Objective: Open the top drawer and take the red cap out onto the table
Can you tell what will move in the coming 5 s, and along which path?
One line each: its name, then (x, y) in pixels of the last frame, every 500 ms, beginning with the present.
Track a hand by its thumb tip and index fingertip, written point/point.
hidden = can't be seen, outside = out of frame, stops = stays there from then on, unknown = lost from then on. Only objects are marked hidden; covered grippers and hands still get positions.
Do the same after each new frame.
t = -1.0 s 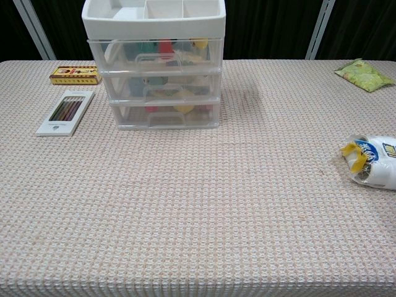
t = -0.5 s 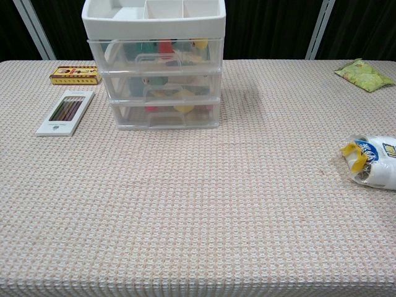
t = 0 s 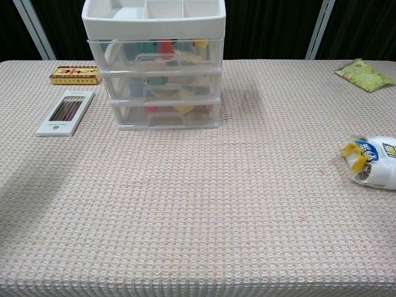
clear plastic top drawer: (157, 53) (157, 53) (157, 53) (157, 53) (159, 49) (157, 52) (154, 58) (153, 60) (153, 60) (151, 64) (141, 79)
red cap: (166, 49) (166, 49) (166, 49) (166, 49) (168, 46) (166, 48) (164, 55) (163, 58) (163, 58) (161, 62) (153, 77)
yellow rubber duck: (200, 41) (200, 41) (200, 41) (200, 41) (202, 38) (201, 41) (200, 46) (200, 48) (200, 48) (201, 51) (199, 70)
green toy tank: (165, 39) (165, 39) (165, 39) (165, 39) (166, 37) (165, 38) (163, 43) (163, 45) (163, 45) (162, 48) (159, 60)
teal binder clip: (147, 45) (147, 45) (147, 45) (147, 45) (149, 41) (148, 44) (145, 50) (144, 53) (144, 53) (141, 56) (135, 67)
black and silver robot hand: outside (106, 118)/(118, 85) (173, 101)/(169, 75) (182, 83)/(174, 66) (180, 65)/(178, 57) (174, 68)/(176, 61) (171, 84)/(172, 72) (154, 100)/(159, 73) (139, 103)/(153, 50) (137, 110)/(150, 68) (120, 132)/(138, 87)

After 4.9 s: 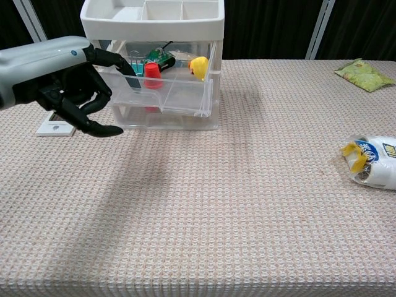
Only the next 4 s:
red cap: (153, 76) (154, 79) (154, 79) (154, 79) (155, 79) (156, 66) (178, 93) (203, 177) (214, 221)
yellow rubber duck: (199, 67) (196, 78) stops
black and silver robot hand: (122, 131)/(137, 90) (114, 137)/(139, 76) (114, 62)/(133, 31) (139, 67)/(153, 50) (147, 79)/(158, 67) (148, 68)/(157, 54) (165, 97)/(181, 77) (191, 177)/(212, 165) (201, 169)/(252, 124)

